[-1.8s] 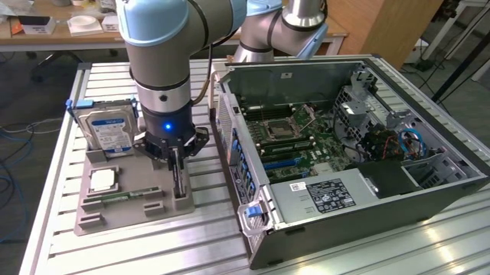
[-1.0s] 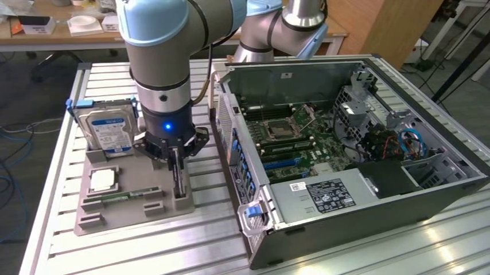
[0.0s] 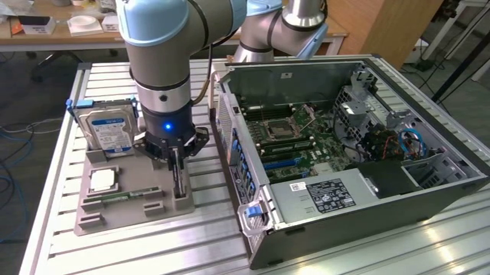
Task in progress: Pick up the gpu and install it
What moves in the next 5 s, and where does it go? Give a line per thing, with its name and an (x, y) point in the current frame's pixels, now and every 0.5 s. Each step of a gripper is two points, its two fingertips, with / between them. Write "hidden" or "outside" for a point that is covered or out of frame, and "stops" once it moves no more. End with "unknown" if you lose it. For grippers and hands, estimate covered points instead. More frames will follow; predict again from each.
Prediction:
graphics card: (177, 169) (177, 168) (176, 167) (176, 166) (176, 165) (176, 164) (176, 162) (175, 161) (175, 158) (174, 153) (173, 149)
gripper: (180, 167)/(172, 168) (180, 167)/(172, 168) (180, 165)/(171, 166) (180, 163)/(171, 164) (180, 163)/(171, 164) (180, 163)/(171, 164) (180, 162)/(171, 163) (179, 160)/(171, 160) (179, 156)/(170, 156) (178, 151)/(169, 152) (178, 146)/(169, 147)

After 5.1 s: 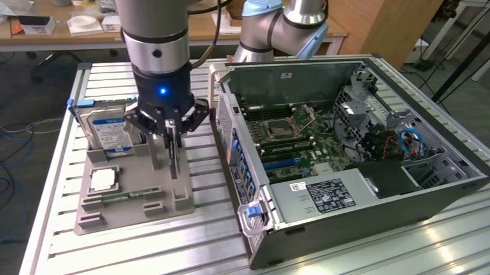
graphics card: (173, 148) (172, 142) (171, 136) (171, 129) (169, 121) (168, 112) (167, 101) (165, 91) (165, 89) (168, 88) (180, 87)
gripper: (178, 145)/(169, 146) (177, 139)/(168, 140) (176, 133)/(167, 134) (176, 126)/(166, 127) (175, 119)/(165, 120) (174, 111)/(163, 111) (173, 100)/(162, 101) (172, 91)/(160, 91) (172, 90)/(160, 91) (175, 90)/(163, 90) (185, 89)/(174, 90)

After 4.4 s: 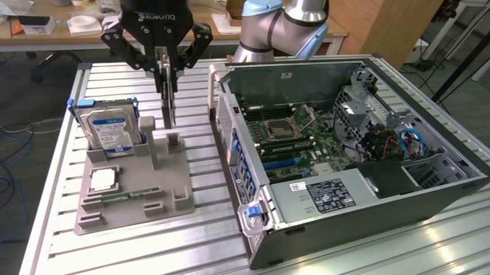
graphics card: (166, 89) (178, 88) (189, 87) (198, 87) (206, 86) (214, 85) (222, 85) (231, 84) (242, 84) (252, 84) (263, 84)
gripper: (173, 90)/(162, 90) (182, 89)/(171, 90) (194, 89)/(183, 89) (203, 88)/(192, 88) (210, 87)/(199, 88) (217, 87)/(206, 87) (224, 86)/(214, 87) (233, 86)/(223, 86) (242, 85)/(232, 85) (252, 84)/(242, 85) (263, 84)/(254, 84)

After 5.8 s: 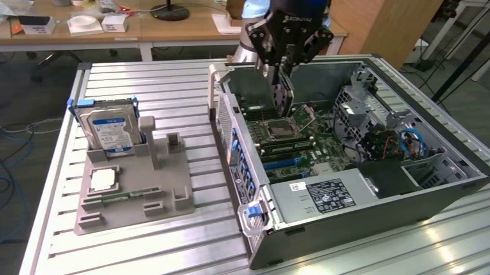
graphics card: (281, 83) (291, 82) (299, 82) (303, 81) stops
gripper: (282, 82)/(273, 82) (292, 81)/(283, 82) (300, 81)/(292, 81) (304, 81)/(295, 81) stops

